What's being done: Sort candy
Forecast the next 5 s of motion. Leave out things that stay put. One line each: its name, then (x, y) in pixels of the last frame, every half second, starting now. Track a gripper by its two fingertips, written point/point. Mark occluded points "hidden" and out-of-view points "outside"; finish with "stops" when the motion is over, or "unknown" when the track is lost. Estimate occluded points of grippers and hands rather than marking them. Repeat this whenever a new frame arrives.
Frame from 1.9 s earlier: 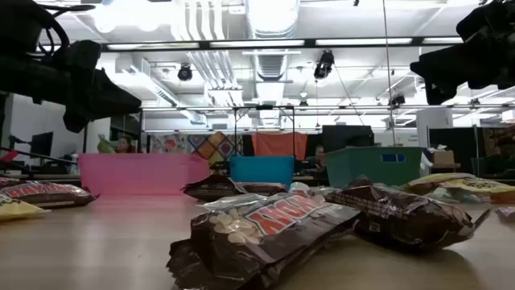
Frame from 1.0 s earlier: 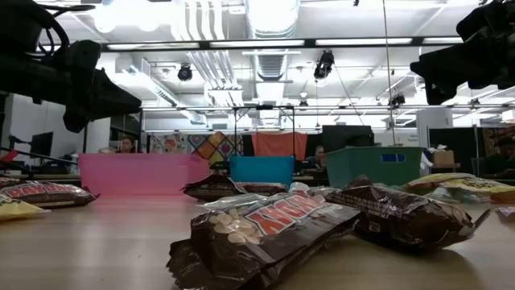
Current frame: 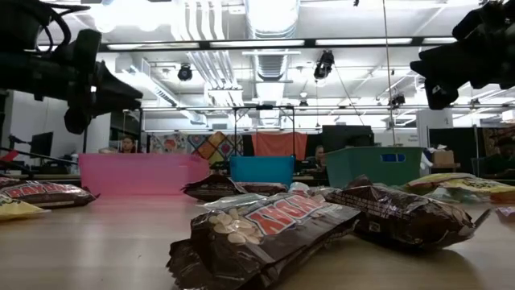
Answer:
orange and yellow candy packet: (439, 183) (439, 183) (439, 183) (439, 183) (439, 183) (439, 183) (436, 185) (437, 185) (438, 185) (436, 186) (432, 174)
yellow candy packet: (480, 188) (480, 188) (480, 188) (480, 188) (480, 188) (480, 188) (484, 188) (489, 188) stops
robot's left gripper: (140, 101)/(142, 96) (146, 51)/(144, 42) (152, 50)/(149, 43) (153, 56)/(152, 49) stops
robot's right gripper: (417, 71)/(411, 78) (400, 67)/(398, 75) (400, 97)/(400, 105) (440, 129)/(442, 132) (448, 147)/(450, 151) (442, 176)/(448, 174) (448, 182)/(448, 182) (431, 158)/(431, 158) (431, 165)/(433, 165) (428, 176)/(438, 174) (438, 195)/(441, 192)

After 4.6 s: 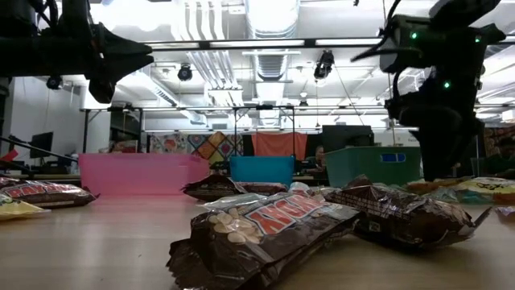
orange and yellow candy packet: (435, 186) (432, 171) (428, 157) (391, 130) (331, 96) (288, 115) hidden hidden hidden hidden hidden
robot's left gripper: (153, 57)/(152, 51) (153, 57)/(152, 51) (153, 57)/(152, 51) (153, 57)/(152, 51) (153, 58)/(153, 52) (154, 59)/(153, 52) (153, 58)/(152, 51) (156, 55)/(154, 47) (175, 66)/(171, 59) (203, 113)/(190, 108) (221, 171)/(214, 178)
robot's right gripper: (430, 181)/(439, 178) (438, 194)/(439, 193) (430, 163)/(430, 163) (391, 118)/(391, 118) (323, 92)/(323, 92) (283, 117)/(283, 117) (266, 136)/(269, 137) (271, 114)/(278, 116) (310, 78)/(312, 83) (364, 62)/(361, 74) (385, 67)/(381, 79)

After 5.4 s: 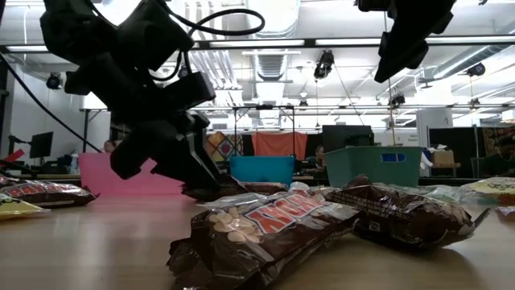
brown chocolate bar packet: (216, 188) (221, 144) (188, 79) (158, 118) (159, 156) hidden hidden hidden hidden hidden hidden
robot's left gripper: (220, 183)/(216, 189) (224, 164)/(224, 164) (187, 77)/(187, 77) (161, 117)/(161, 117) (169, 156)/(169, 156) (172, 166)/(172, 166) (168, 160)/(171, 161) (192, 102)/(193, 97) (195, 56)/(192, 47) (195, 63)/(194, 55) (199, 80)/(198, 73)
robot's right gripper: (382, 68)/(379, 80) (380, 70)/(376, 80) (374, 71)/(372, 81) (370, 72)/(368, 80) (371, 74)/(369, 82) (368, 72)/(366, 80) (367, 71)/(367, 80) (411, 90)/(416, 100) (500, 116)/(505, 119) (507, 147)/(503, 145) (506, 179)/(499, 173)

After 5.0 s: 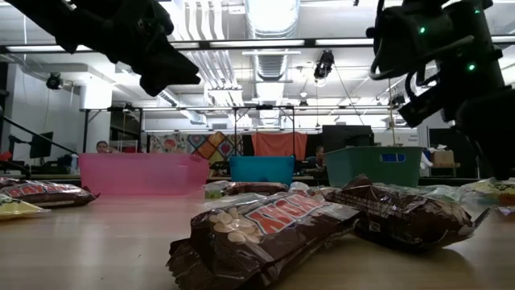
yellow candy packet: (497, 188) (496, 193) (484, 191) (484, 192) (484, 193) (480, 193) (467, 172) (386, 126) (284, 107) (264, 127) hidden
robot's left gripper: (199, 80)/(198, 73) (201, 84)/(200, 76) (201, 83)/(200, 76) (202, 82)/(201, 75) (202, 81)/(201, 74) (202, 81)/(201, 74) (202, 81)/(201, 74) (202, 81)/(201, 74) (207, 71)/(205, 66) stops
robot's right gripper: (506, 179)/(499, 173) (484, 196)/(484, 195) (447, 159)/(447, 159) (456, 143)/(455, 144) (469, 179)/(470, 179) (476, 206)/(471, 201) (467, 184)/(467, 184) (373, 116)/(373, 116) (278, 106)/(278, 106) (262, 126)/(262, 126) (259, 130)/(264, 133)

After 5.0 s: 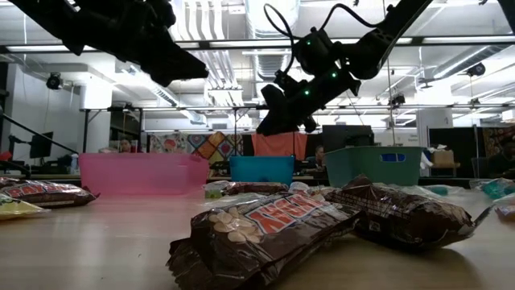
pale candy in clear wrapper: (418, 195) (418, 195) (418, 195) (419, 195) (420, 195) (420, 193) (387, 133) (365, 135) hidden hidden hidden
robot's left gripper: (206, 74)/(204, 69) (204, 78)/(203, 73) (208, 70)/(206, 64) (211, 85)/(209, 81) (214, 108)/(213, 106) (213, 109)/(212, 107) (206, 114)/(205, 110) (204, 105)/(203, 99) (198, 112)/(197, 106) (195, 115)/(195, 108) (128, 128)/(129, 121)
robot's right gripper: (259, 130)/(264, 133) (277, 112)/(283, 119) (352, 126)/(360, 135) (416, 151)/(431, 154) (414, 194)/(429, 192) (419, 193)/(420, 193) (377, 132)/(377, 132) (365, 133)/(365, 133) (366, 150)/(367, 149) (362, 148)/(369, 146) (348, 128)/(355, 129)

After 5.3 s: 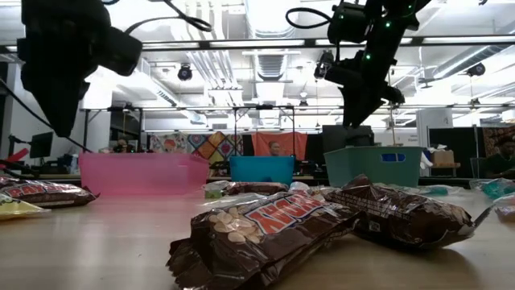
brown chocolate bar packet with red lettering: (46, 194) (46, 194) (46, 194) (50, 193) (61, 162) (106, 139) (159, 119) (159, 144) (159, 151) hidden hidden
robot's left gripper: (64, 134)/(66, 130) (61, 159)/(68, 157) (52, 194)/(57, 204) (62, 198)/(63, 204) (78, 175)/(76, 177) (153, 96)/(154, 95) (169, 122)/(166, 123) (168, 146)/(165, 146) (165, 153)/(160, 154) (161, 143)/(156, 143) (194, 82)/(194, 78)
robot's right gripper: (347, 125)/(353, 126) (348, 126)/(354, 126) (347, 125)/(353, 126) (347, 125)/(353, 126) (347, 125)/(353, 126) (347, 125)/(352, 126) (347, 126)/(352, 126) (351, 130)/(356, 130) (351, 130)/(356, 130) (349, 128)/(355, 130) (344, 105)/(347, 108)

